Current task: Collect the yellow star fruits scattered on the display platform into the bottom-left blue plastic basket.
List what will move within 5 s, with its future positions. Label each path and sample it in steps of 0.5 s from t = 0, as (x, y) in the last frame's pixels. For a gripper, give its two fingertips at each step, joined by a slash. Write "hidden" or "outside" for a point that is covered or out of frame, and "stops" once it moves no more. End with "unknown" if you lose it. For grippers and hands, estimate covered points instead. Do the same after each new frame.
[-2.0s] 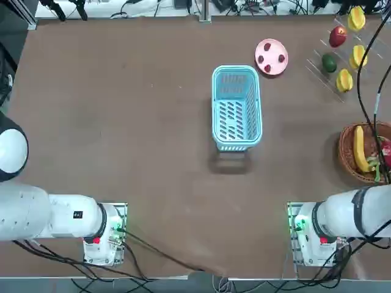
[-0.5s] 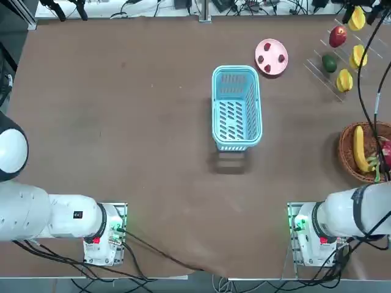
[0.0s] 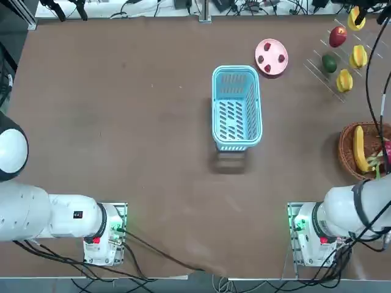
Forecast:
right gripper: (357, 24)/(379, 23) (350, 21)/(371, 17) (356, 15)/(375, 10) (358, 14)/(377, 11) (360, 14)/(378, 13) (358, 16)/(377, 15) (356, 16)/(374, 16) (353, 16)/(370, 18) (356, 18)/(367, 19) stops

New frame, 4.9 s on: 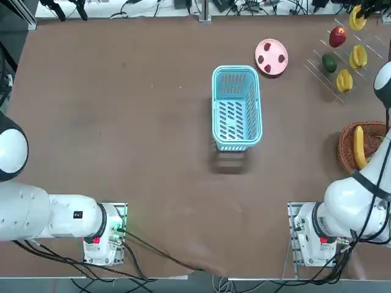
yellow star fruit: (357, 18) (356, 20) (334, 13) (293, 48) (253, 82) (240, 120) (233, 128) (230, 127) stops
right gripper: (357, 17)/(365, 18) (357, 17)/(365, 18) (334, 9)/(342, 10) (292, 43)/(300, 46) (250, 78)/(257, 82) (244, 87)/(256, 97) (272, 68)/(288, 78) (314, 48)/(334, 56) (356, 50)/(376, 55) (368, 51)/(387, 54) (366, 52)/(384, 56)

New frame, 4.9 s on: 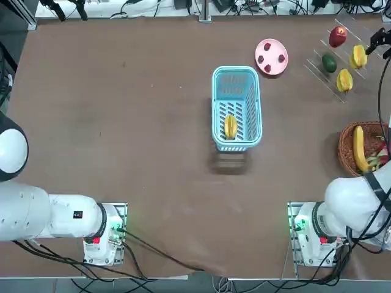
yellow star fruit: (359, 57) (359, 57) (359, 57) (359, 57) (359, 57) (358, 57) (357, 55) (351, 51) (313, 65) (271, 82) (246, 107)
right gripper: (367, 54)/(385, 58) (363, 46)/(380, 51) (360, 49)/(377, 54) (357, 51)/(373, 57) (356, 53)/(370, 58) (356, 55)/(367, 58) (356, 53)/(364, 55) (351, 48)/(359, 49) (312, 59)/(319, 61) (270, 76)/(276, 78) (245, 93)/(254, 99)

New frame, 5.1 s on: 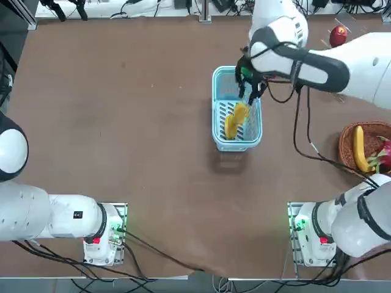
yellow star fruit: (241, 114) (238, 130) stops
right gripper: (241, 97)/(250, 104) (246, 85)/(262, 96) (294, 62)/(312, 70) (330, 65)/(349, 70) (355, 73)/(373, 74) (349, 77)/(366, 79) (346, 80)/(364, 83) (343, 79)/(359, 82) (342, 77)/(358, 81) (343, 78)/(355, 81) (344, 78)/(353, 79)

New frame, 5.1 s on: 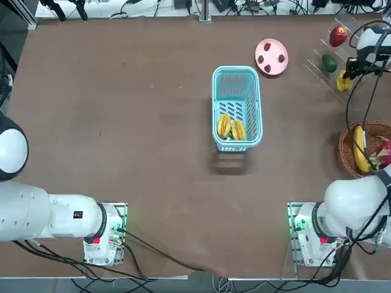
yellow star fruit: (345, 81) (345, 76) (334, 60) (324, 62) (315, 64) (305, 66) (296, 67) (287, 69) (264, 76) (243, 100) (235, 101)
right gripper: (345, 78)/(352, 79) (345, 71)/(353, 73) (334, 53)/(341, 55) (324, 54)/(332, 57) (314, 56)/(322, 58) (304, 58)/(312, 60) (295, 60)/(302, 62) (285, 62)/(292, 63) (261, 68)/(268, 70) (240, 93)/(247, 95) (238, 92)/(255, 98)

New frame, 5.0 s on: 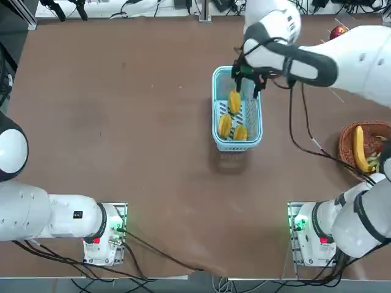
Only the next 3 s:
right gripper: (238, 92)/(255, 98) (278, 64)/(299, 70) (325, 44)/(349, 47) (342, 30)/(367, 32) (340, 23)/(365, 23) (334, 20)/(358, 19) (337, 22)/(362, 20)

